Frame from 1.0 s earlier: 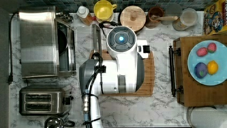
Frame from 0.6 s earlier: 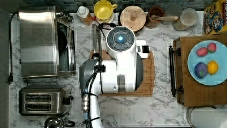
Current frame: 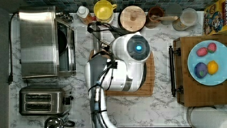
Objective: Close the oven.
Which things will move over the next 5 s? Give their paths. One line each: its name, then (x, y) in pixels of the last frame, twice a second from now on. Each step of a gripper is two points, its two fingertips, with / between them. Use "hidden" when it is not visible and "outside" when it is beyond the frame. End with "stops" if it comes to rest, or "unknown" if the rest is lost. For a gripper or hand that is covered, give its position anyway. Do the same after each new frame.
glass toaster oven door: (87, 49) (87, 49) (87, 49) (87, 49) (87, 49) (87, 49) (87, 49) (86, 49) (84, 49) (81, 48) (74, 48)
gripper: (113, 50)/(110, 49) (113, 49)/(111, 48) (113, 47)/(110, 47) (108, 47)/(105, 47) (103, 48)/(101, 48) (102, 51)/(100, 50) (102, 50)/(100, 50) (101, 50)/(99, 50) (97, 48)/(94, 48) (94, 47)/(91, 48) (83, 45)/(80, 46)

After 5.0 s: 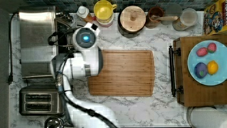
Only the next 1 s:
glass toaster oven door: (74, 48) (66, 48) (64, 48)
gripper: (83, 45)/(80, 46) (62, 49)/(59, 50) (59, 52)/(56, 52)

